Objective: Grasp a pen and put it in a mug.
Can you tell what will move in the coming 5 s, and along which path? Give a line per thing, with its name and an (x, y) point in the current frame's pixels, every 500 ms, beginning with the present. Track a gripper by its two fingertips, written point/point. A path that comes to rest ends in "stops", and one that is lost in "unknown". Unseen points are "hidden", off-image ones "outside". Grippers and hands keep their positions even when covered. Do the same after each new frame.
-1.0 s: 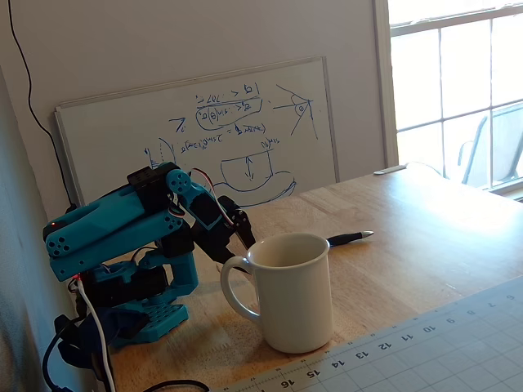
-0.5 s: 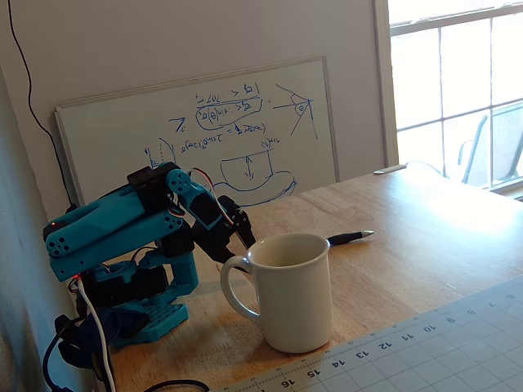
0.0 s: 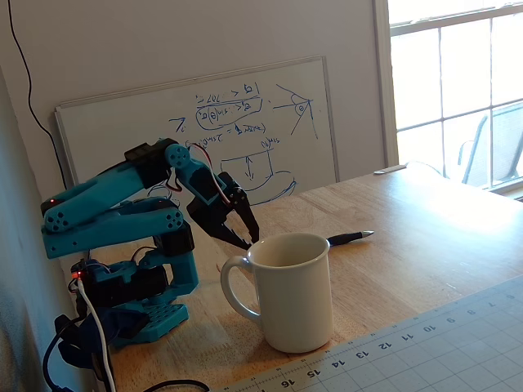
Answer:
blue and black pen: (330, 242) (330, 242) (330, 242) (330, 242) (330, 242) (327, 212) (329, 159) (332, 114) (335, 80) (304, 97) (281, 141)
gripper: (256, 249)/(256, 249) (270, 196)/(270, 196) (313, 200)/(325, 207) (323, 233)/(334, 244) (323, 241)/(330, 248) (328, 213)/(331, 215) (333, 155)/(337, 155) (337, 116)/(339, 111) (343, 85)/(342, 81) (311, 97)/(312, 96) (286, 142)/(289, 140)

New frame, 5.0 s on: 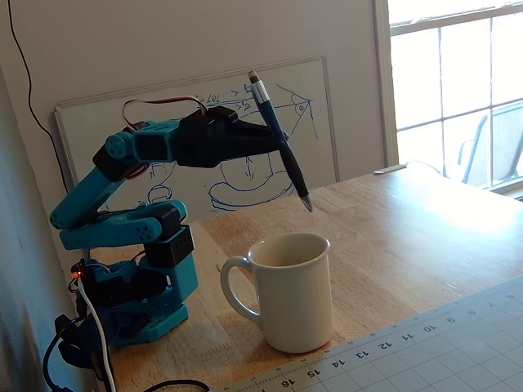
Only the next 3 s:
blue and black pen: (281, 141) (289, 196) (297, 252) (282, 269) stops
gripper: (286, 142)/(289, 140) (294, 199)/(297, 196) (299, 218)/(309, 208) (312, 176)/(313, 167) (303, 180)/(306, 171) (277, 229)/(279, 225) (249, 265)/(252, 261)

